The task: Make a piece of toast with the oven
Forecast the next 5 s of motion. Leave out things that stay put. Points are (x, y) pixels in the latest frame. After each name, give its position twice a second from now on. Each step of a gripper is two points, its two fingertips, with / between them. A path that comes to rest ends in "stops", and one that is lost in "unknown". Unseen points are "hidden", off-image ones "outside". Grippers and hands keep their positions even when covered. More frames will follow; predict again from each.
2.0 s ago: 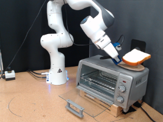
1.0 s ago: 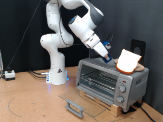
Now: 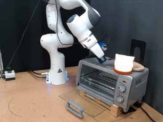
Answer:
slice of bread: (124, 64) (122, 67) stops
black-handled spatula with blue grip block: (103, 58) (102, 59) (102, 56) (98, 55) (87, 59) (78, 64) (80, 67) (86, 70) (91, 74) (91, 75) (94, 74)
gripper: (103, 60)/(101, 58) (102, 61)/(99, 59) (102, 58)/(99, 55) (99, 57)/(96, 54) (86, 59)/(84, 57) (75, 67)/(76, 64) (79, 70)/(79, 67) (89, 72)/(88, 69) (89, 76)/(88, 73) (89, 77)/(88, 74) (94, 78)/(93, 74)

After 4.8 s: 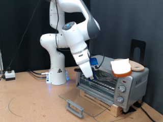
slice of bread: (121, 68) (121, 68) (123, 67) (124, 66) (126, 65) (128, 64) (129, 63) (129, 63) stops
black-handled spatula with blue grip block: (93, 75) (96, 73) (98, 71) (100, 69) (102, 67) (105, 66) (107, 65) (109, 65) (109, 64) (110, 64) (111, 63)
gripper: (92, 78)/(91, 74) (95, 76)/(94, 72) (94, 70)/(93, 67) (96, 69)/(95, 66) (101, 69)/(99, 66) (105, 68)/(102, 65) (107, 67)/(104, 64) (108, 67)/(106, 64) (109, 66)/(106, 64) (109, 66)/(106, 63) (110, 65)/(107, 62)

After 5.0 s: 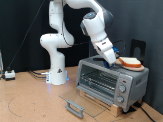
slice of bread: (130, 62) (130, 62) (132, 61) (132, 62) (134, 54) (129, 52) (117, 53) (104, 53) (89, 51) (78, 51) (75, 58)
black-handled spatula with blue grip block: (111, 63) (113, 63) (114, 63) (115, 63) (116, 57) (110, 55) (98, 55) (85, 56) (69, 54) (58, 54) (55, 61)
gripper: (110, 65)/(107, 62) (112, 65)/(109, 62) (114, 65)/(111, 63) (115, 65)/(112, 62) (115, 59)/(113, 56) (109, 57)/(107, 54) (102, 57)/(100, 55) (85, 58)/(83, 56) (69, 56)/(67, 54) (54, 56)/(53, 54) (55, 63)/(53, 60)

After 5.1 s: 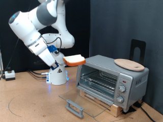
slice of bread: (74, 60) (75, 72) (79, 76) (82, 75) (86, 74) (87, 77) (90, 78) (94, 78) (95, 78) stops
black-handled spatula with blue grip block: (55, 64) (58, 76) (63, 80) (69, 78) (74, 76) (76, 77) (80, 76) (84, 76) (86, 76) stops
gripper: (55, 66)/(53, 63) (58, 78)/(55, 75) (63, 82)/(59, 79) (69, 81)/(65, 78) (74, 78)/(69, 77) (76, 78)/(70, 76) (84, 79)/(79, 77) (87, 79)/(81, 76) (88, 78)/(82, 76) stops

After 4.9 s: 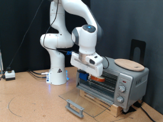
slice of bread: (96, 78) (98, 77) (87, 78) (81, 78) (85, 79) (90, 80) (90, 83) (90, 85) (90, 87) stops
black-handled spatula with blue grip block: (87, 75) (88, 76) (75, 77) (66, 77) (71, 78) (76, 79) (75, 82) (72, 85) (71, 84) (67, 85) (66, 88)
gripper: (88, 78)/(82, 75) (89, 78)/(83, 75) (75, 79)/(71, 76) (65, 80)/(61, 76) (70, 80)/(65, 77) (78, 81)/(73, 78) (79, 83)/(75, 80) (71, 89)/(66, 86) (72, 87)/(68, 83) (66, 88)/(61, 84) (67, 91)/(63, 87)

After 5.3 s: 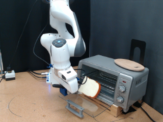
slice of bread: (90, 87) (90, 87) (91, 85) (93, 82) (95, 80) (98, 79) (101, 78) stops
black-handled spatula with blue grip block: (67, 90) (68, 94) (69, 91) (71, 86) (74, 82) (78, 81) (80, 82) (75, 81) (69, 79) (72, 69) (76, 62)
gripper: (67, 93)/(63, 89) (68, 97)/(64, 93) (73, 97)/(68, 94) (73, 89)/(68, 86) (74, 84)/(69, 81) (78, 84)/(74, 81) (81, 85)/(76, 82) (74, 83)/(70, 80) (66, 82)/(64, 78) (74, 71)/(70, 70) (80, 60)/(75, 59)

